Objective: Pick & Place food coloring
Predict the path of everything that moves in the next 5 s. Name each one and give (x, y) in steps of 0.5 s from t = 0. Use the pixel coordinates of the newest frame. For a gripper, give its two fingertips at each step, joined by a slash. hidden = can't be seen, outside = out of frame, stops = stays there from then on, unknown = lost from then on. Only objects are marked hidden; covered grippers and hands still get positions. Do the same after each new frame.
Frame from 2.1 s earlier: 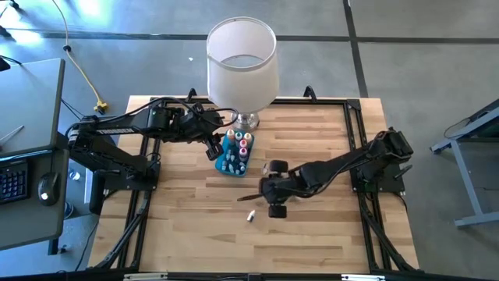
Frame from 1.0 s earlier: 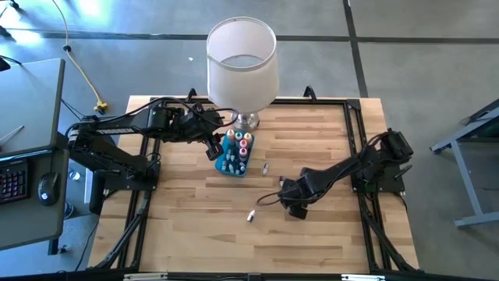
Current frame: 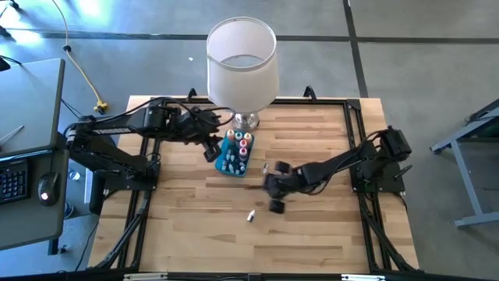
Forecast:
robot's left gripper: (220, 129)/(224, 137) (202, 129)/(207, 136) (204, 131)/(208, 138) (234, 182)/(235, 189) (244, 196)/(246, 202) (245, 211)/(249, 216) (249, 214)/(253, 219) (249, 214)/(253, 220) (251, 210)/(252, 212) (232, 159)/(234, 161) (228, 149)/(232, 154)
robot's right gripper: (268, 191)/(269, 188) (234, 166)/(235, 162) (233, 166)/(234, 160) (266, 178)/(267, 171) (285, 183)/(288, 176) stops

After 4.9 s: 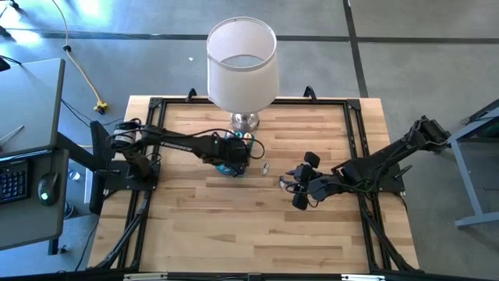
robot's left gripper: (229, 150)/(232, 154) (223, 145)/(227, 151) (215, 136)/(219, 142) (213, 133)/(217, 139) (212, 132)/(216, 139) (212, 135)/(216, 141) (212, 135)/(216, 141) (212, 136)/(216, 142) stops
robot's right gripper: (283, 181)/(286, 174) (283, 164)/(288, 159) (272, 171)/(277, 166) (273, 177)/(279, 174) (277, 177)/(282, 174) (284, 180)/(284, 173) (282, 184)/(279, 177) (282, 185)/(278, 180) (284, 181)/(281, 176) (279, 173)/(278, 170) (290, 177)/(288, 171)

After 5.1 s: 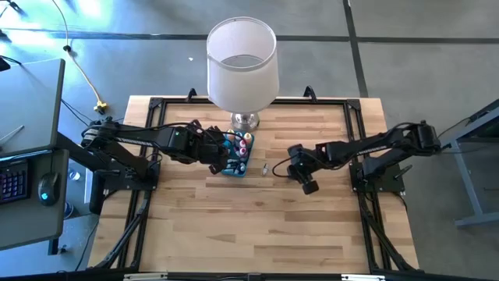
robot's left gripper: (214, 139)/(218, 145) (215, 139)/(219, 145) (215, 137)/(219, 143) (204, 116)/(209, 123) (204, 123)/(208, 130) (202, 136)/(206, 143) (234, 187)/(237, 194) (266, 177)/(271, 181) (269, 169)/(274, 173) (264, 166)/(269, 169) (263, 165)/(268, 169)
robot's right gripper: (291, 178)/(288, 171) (293, 177)/(291, 170) (288, 179)/(287, 176) (245, 167)/(245, 165) (230, 170)/(231, 164) (256, 166)/(258, 158) (285, 160)/(289, 154) (294, 159)/(298, 152) stops

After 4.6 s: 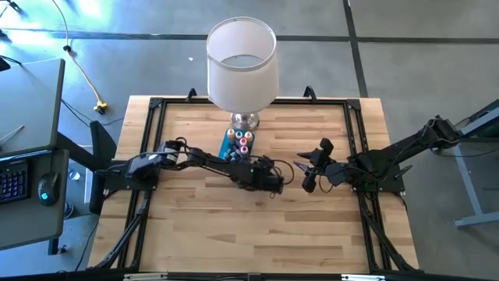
robot's left gripper: (263, 166)/(268, 169) (263, 166)/(268, 169) (263, 166)/(268, 170) (269, 166)/(272, 172) (272, 166)/(270, 172) (267, 162)/(265, 167) (267, 163)/(265, 169) (265, 162)/(263, 168) (266, 160)/(265, 166) (260, 159)/(263, 165) (255, 156)/(257, 162)

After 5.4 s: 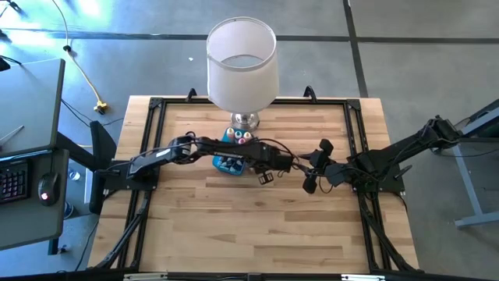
small green food coloring bottle: hidden hidden (249, 165) (249, 165) (249, 165) hidden hidden hidden hidden hidden (232, 163)
robot's left gripper: (256, 156)/(258, 162) (248, 138)/(250, 144) (233, 112)/(237, 119) (231, 109)/(235, 116) (231, 108)/(234, 115) (231, 108)/(234, 115) (231, 108)/(234, 115) (232, 110)/(235, 118) (231, 105)/(234, 112) (230, 103)/(233, 110) (198, 111)/(202, 118)
robot's right gripper: (294, 163)/(297, 156) (290, 164)/(294, 157) (256, 170)/(260, 163) (244, 167)/(248, 161) (248, 163)/(253, 158) (247, 163)/(252, 158) (249, 168)/(253, 162) (248, 172)/(250, 170) (231, 160)/(232, 157) (230, 159)/(232, 153) (268, 149)/(270, 141)

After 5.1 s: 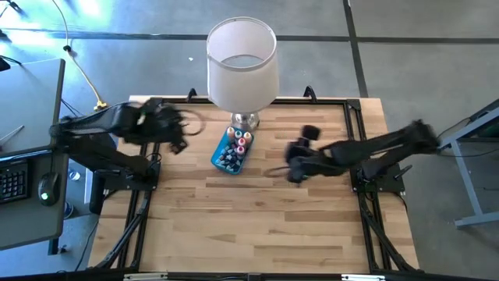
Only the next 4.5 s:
robot's left gripper: (181, 116)/(185, 123) (194, 149)/(195, 156) (199, 156)/(199, 163) (200, 161)/(200, 167) stops
robot's right gripper: (283, 150)/(286, 143) (303, 170)/(303, 161) (312, 168)/(313, 160) stops

